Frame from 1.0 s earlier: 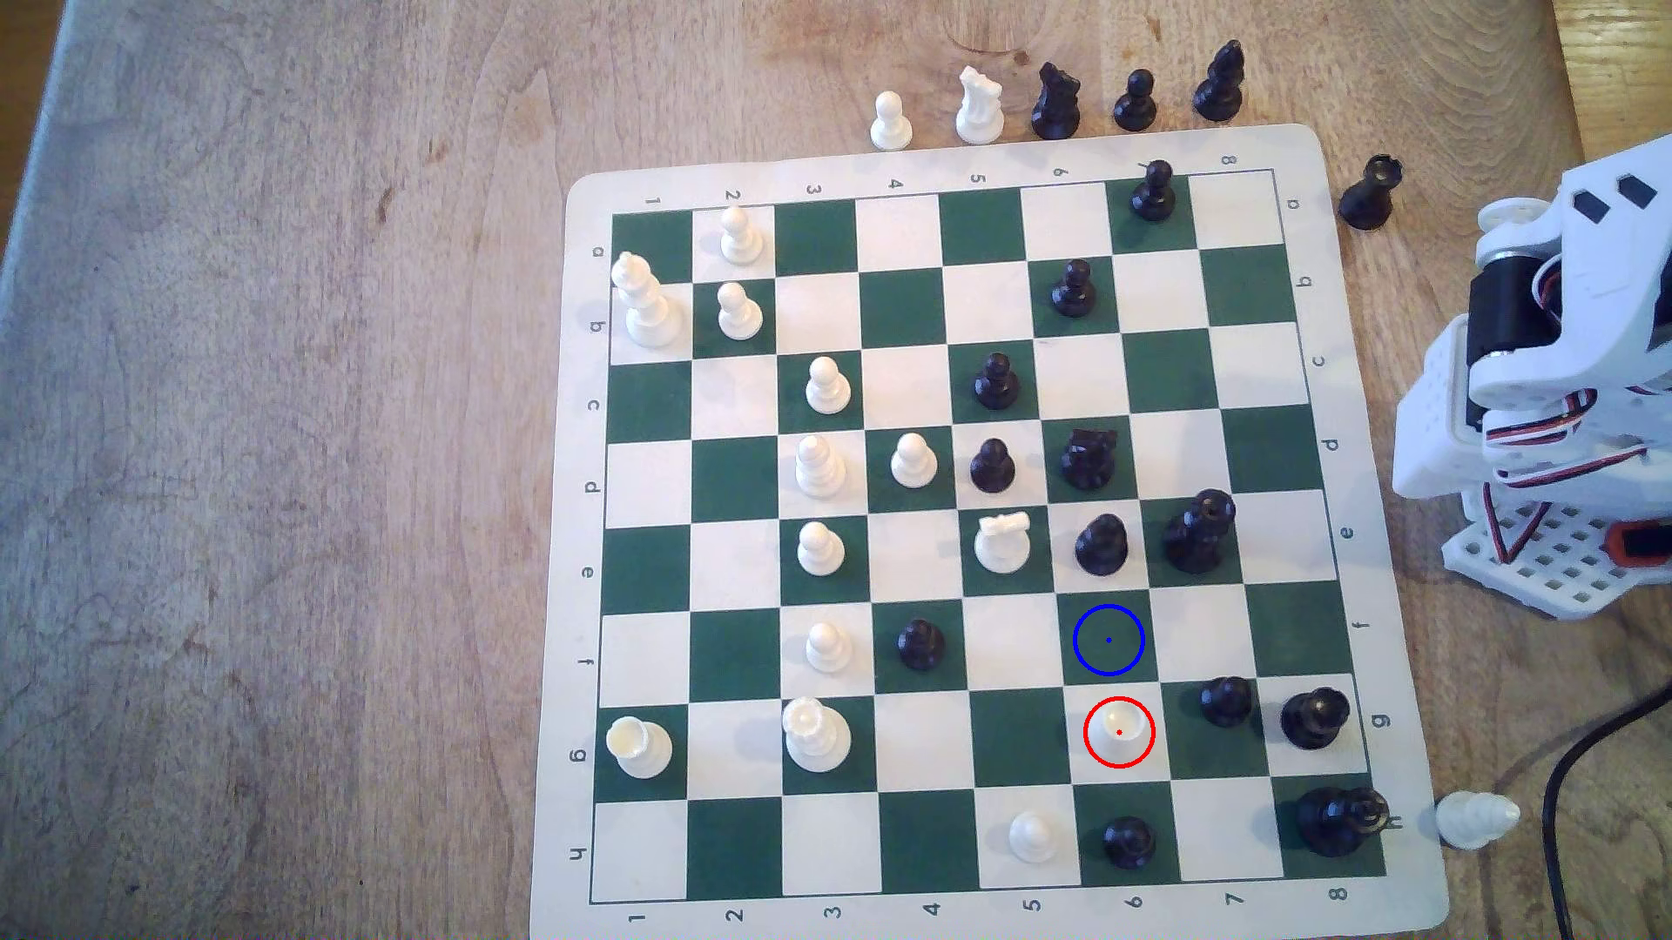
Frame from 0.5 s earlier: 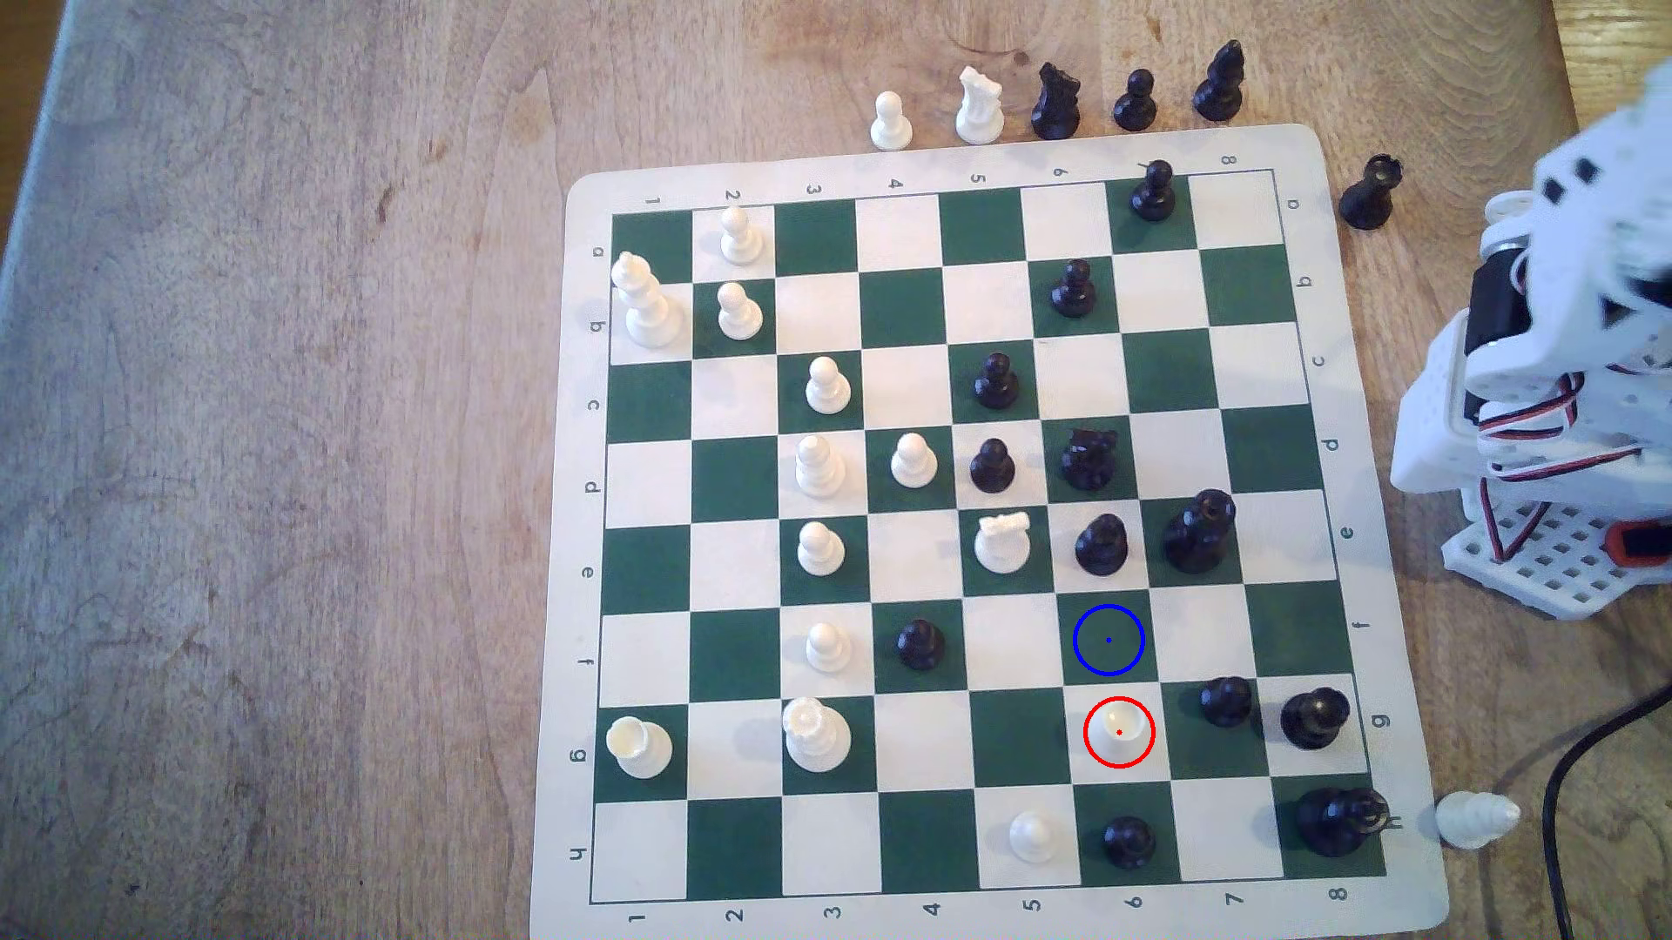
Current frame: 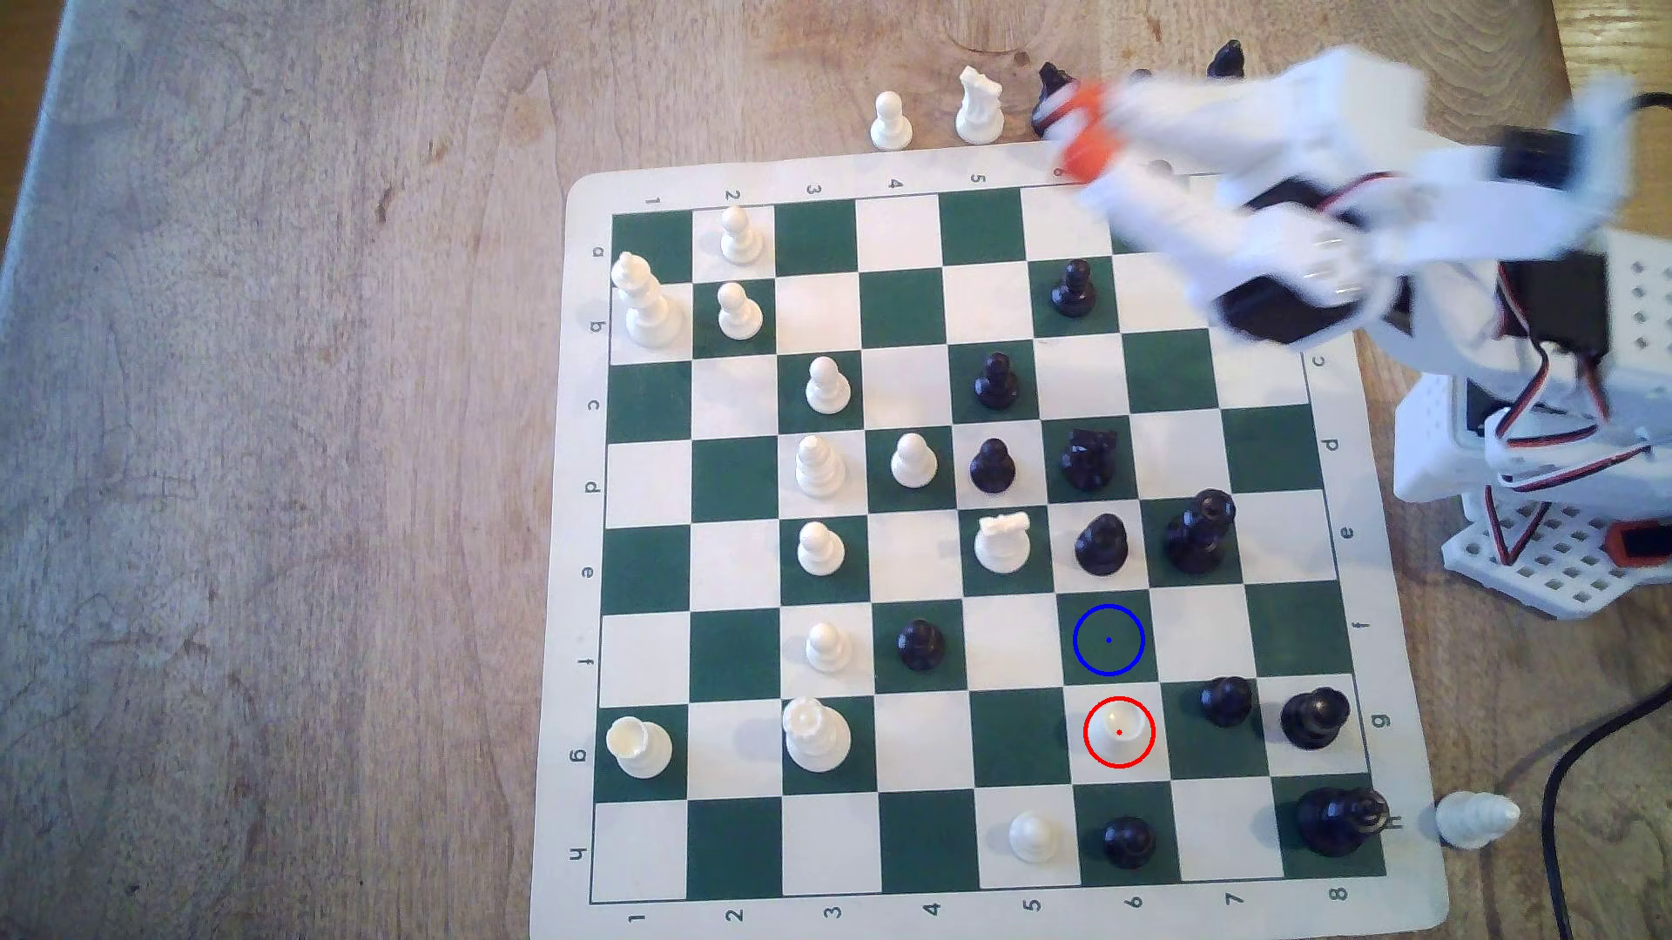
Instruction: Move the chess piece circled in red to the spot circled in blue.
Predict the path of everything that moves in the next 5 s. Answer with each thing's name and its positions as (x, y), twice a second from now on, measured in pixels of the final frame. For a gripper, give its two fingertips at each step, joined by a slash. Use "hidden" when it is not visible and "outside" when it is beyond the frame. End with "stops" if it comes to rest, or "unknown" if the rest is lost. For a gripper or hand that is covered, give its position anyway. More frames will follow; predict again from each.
white pawn: (1118, 728) (1118, 728) (1118, 728) (1118, 728) (1118, 728) (1118, 728) (1113, 731) (1111, 671) (1108, 645) stops
gripper: (1079, 150)/(1079, 149) (1143, 486)/(1136, 465) (1184, 645)/(1151, 595) (1175, 690)/(1138, 640) (1133, 735)/(1102, 692) (1122, 742)/(1095, 703) (1114, 747)/(1098, 725) (1108, 695)/(1095, 673) (1111, 654)/(1100, 632) (1105, 646)/(1093, 625) (1093, 644)/(1083, 623)

